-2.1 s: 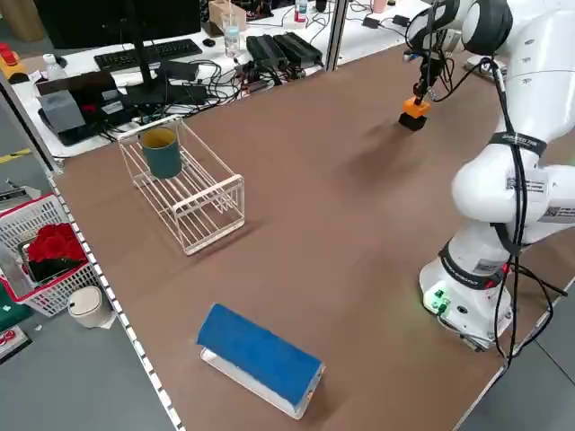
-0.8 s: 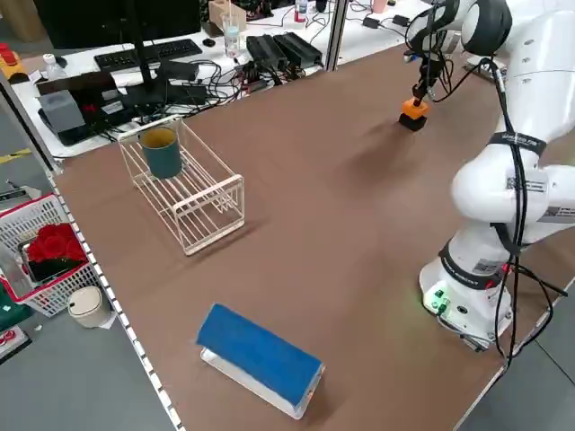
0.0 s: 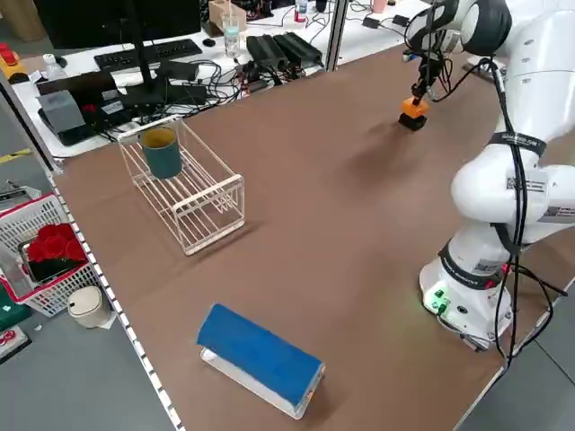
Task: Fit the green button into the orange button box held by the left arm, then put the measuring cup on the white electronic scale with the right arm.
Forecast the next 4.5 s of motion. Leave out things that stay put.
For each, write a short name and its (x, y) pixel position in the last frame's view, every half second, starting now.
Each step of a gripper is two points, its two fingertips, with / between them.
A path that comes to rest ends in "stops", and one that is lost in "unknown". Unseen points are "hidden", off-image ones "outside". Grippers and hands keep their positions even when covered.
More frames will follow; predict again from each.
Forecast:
black robot gripper: (415, 106)/(418, 102) (415, 105)/(417, 102) (414, 105)/(417, 101) (414, 103)/(417, 100) (415, 101)/(417, 97) (415, 98)/(418, 94) (398, 80)/(405, 75) (369, 53)/(383, 44) (351, 36)/(369, 26) outside

